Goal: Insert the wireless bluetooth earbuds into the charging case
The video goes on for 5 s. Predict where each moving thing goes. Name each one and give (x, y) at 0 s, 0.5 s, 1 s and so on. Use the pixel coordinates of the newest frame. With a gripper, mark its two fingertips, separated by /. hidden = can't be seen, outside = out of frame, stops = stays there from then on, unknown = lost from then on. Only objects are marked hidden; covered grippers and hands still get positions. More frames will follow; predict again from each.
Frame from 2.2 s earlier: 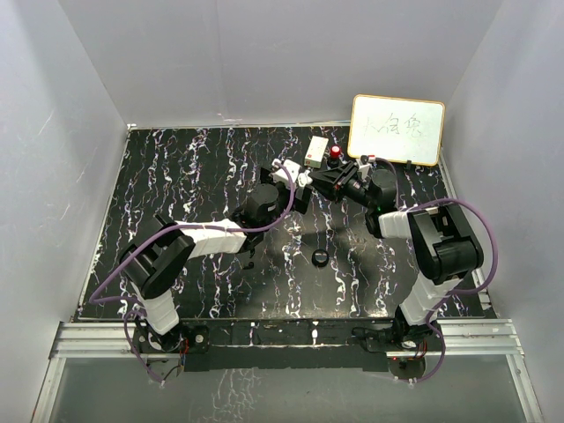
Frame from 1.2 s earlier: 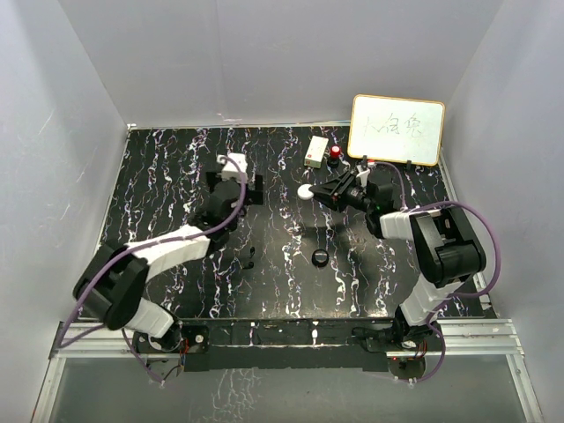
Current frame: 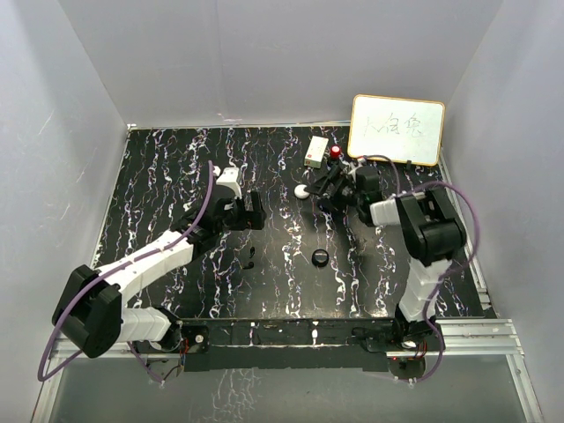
black round charging case: (320, 258) (320, 258) (320, 258) (320, 258) hidden hidden hidden hidden (289, 235) (290, 221) (288, 213)
robot's left gripper: (237, 213)/(265, 214) (246, 215)/(273, 215) (252, 216)/(278, 216) (253, 218)/(279, 218) (251, 218)/(277, 217) (251, 218)/(277, 218) (248, 219)/(275, 219) (237, 214)/(265, 213) (229, 215)/(256, 213) (232, 215)/(259, 215) (242, 212)/(265, 221)
robot's right gripper: (305, 189)/(318, 201) (316, 197)/(336, 201) (320, 237)/(345, 241) (307, 259)/(336, 256) (307, 257)/(334, 253) (313, 260)/(334, 256) (311, 256)/(325, 253) (286, 235)/(299, 233) (285, 228)/(299, 228) (283, 226)/(295, 229) (281, 215)/(290, 220)

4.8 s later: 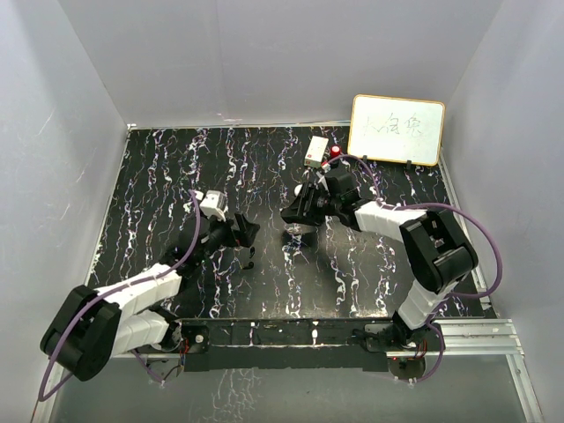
robot's left gripper: (234, 221)/(259, 225) (256, 211)/(276, 226) (276, 210)/(289, 227) (284, 204)/(292, 216) (287, 204)/(295, 217) (290, 207)/(295, 217) (291, 207)/(296, 218) (290, 207)/(296, 220) (295, 210)/(301, 223) stops
robot's right gripper: (283, 216)/(292, 220) (283, 211)/(290, 218) (282, 205)/(288, 212) (283, 209)/(289, 216) (284, 210)/(290, 217) (284, 210)/(289, 217) (284, 208)/(292, 219) (296, 193)/(310, 201) (292, 195)/(308, 195) (292, 205)/(306, 205) (292, 209)/(303, 209)

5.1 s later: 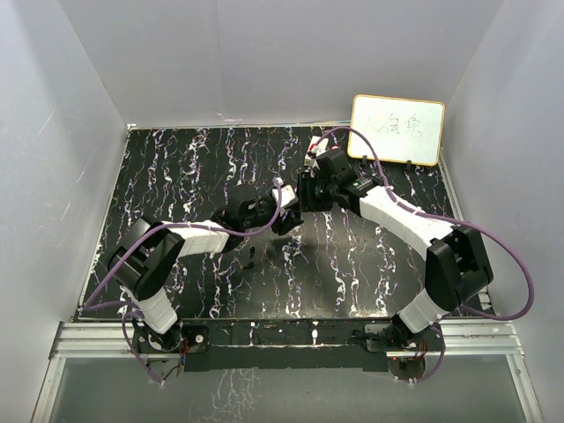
black round charging case: (294, 212) (295, 213) (296, 213) (297, 213) (299, 213) (308, 213) (309, 212) (307, 213) stops
robot's left gripper: (298, 208)/(304, 221) (299, 208)/(305, 221) (298, 207)/(304, 220) (297, 208)/(303, 221) (294, 204)/(303, 220) (288, 197)/(300, 214) (282, 196)/(296, 213) (295, 208)/(305, 231) (303, 205)/(311, 227) (308, 208)/(314, 227) (310, 212)/(314, 226)
robot's right gripper: (292, 209)/(303, 209) (293, 212)/(300, 212) (294, 211)/(300, 212) (295, 213)/(301, 214) (301, 211)/(305, 212) (309, 210)/(313, 212) (311, 208)/(314, 210) (309, 209)/(313, 210) (310, 213)/(314, 215) stops

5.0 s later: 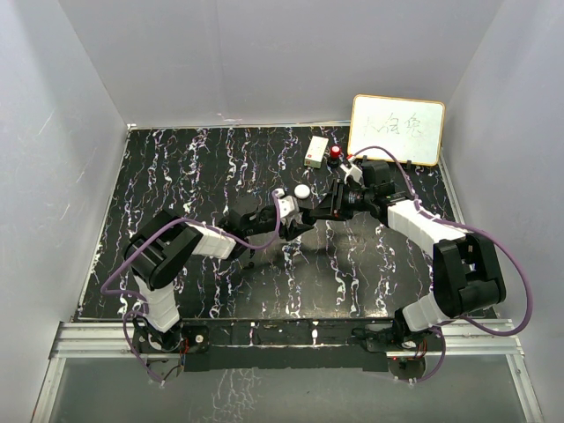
robot's left gripper: (310, 212)/(314, 226) (311, 212)/(316, 225) (310, 209)/(315, 223) (310, 209)/(315, 223) (310, 209)/(315, 223) (308, 206)/(316, 224) (277, 189)/(300, 208) (273, 194)/(298, 204) (278, 201)/(302, 212) stops

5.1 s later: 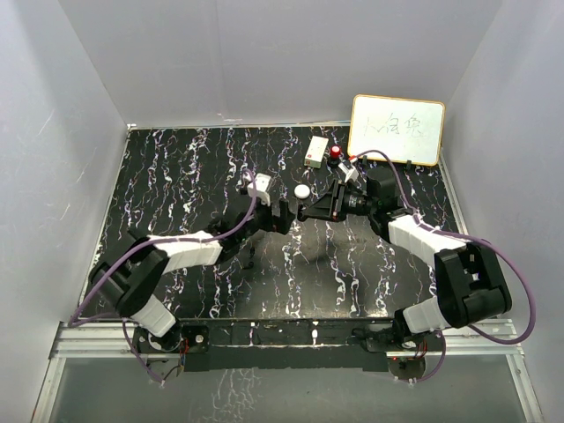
black round charging case: (302, 213) (303, 219) (304, 225) stops
robot's left gripper: (268, 206)/(294, 214) (233, 224)/(260, 224) (234, 251)/(264, 252) (236, 261)/(261, 263) (238, 265)/(259, 267) (244, 263)/(260, 265) (247, 264)/(258, 265) (249, 266)/(256, 267) stops
robot's right gripper: (303, 212)/(305, 214) (304, 225)/(306, 227) stops

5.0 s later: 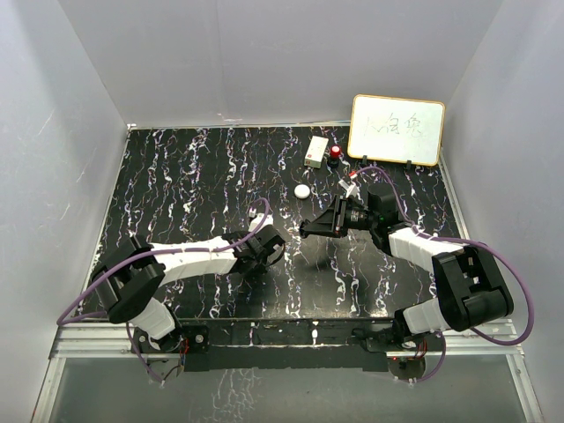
black round charging case: (304, 229) (305, 229) (307, 227) (310, 225) (310, 223) (309, 221) (308, 219) (305, 215) (303, 212) stops
black earbud: hidden hidden (278, 211) (279, 210) (283, 210) (285, 211) (286, 209) (289, 204) (297, 205) (301, 207) (301, 205)
robot's left gripper: (253, 264)/(257, 265) (270, 238)/(275, 239) (271, 211)/(274, 212) (276, 207)/(278, 208) (283, 208)/(283, 209) (284, 212)/(284, 213) (284, 208)/(284, 209) (289, 204)/(289, 204) (297, 205)/(297, 206) (302, 208)/(302, 209) (302, 205)/(302, 206)
robot's right gripper: (305, 228)/(307, 230) (305, 228)/(307, 230) (308, 225)/(310, 227) (311, 223)/(312, 225) (311, 223)/(312, 225) (311, 220)/(312, 222) (310, 217)/(312, 219) (307, 215)/(308, 217) (306, 210)/(307, 212) (305, 205)/(306, 208) (305, 204)/(306, 207)

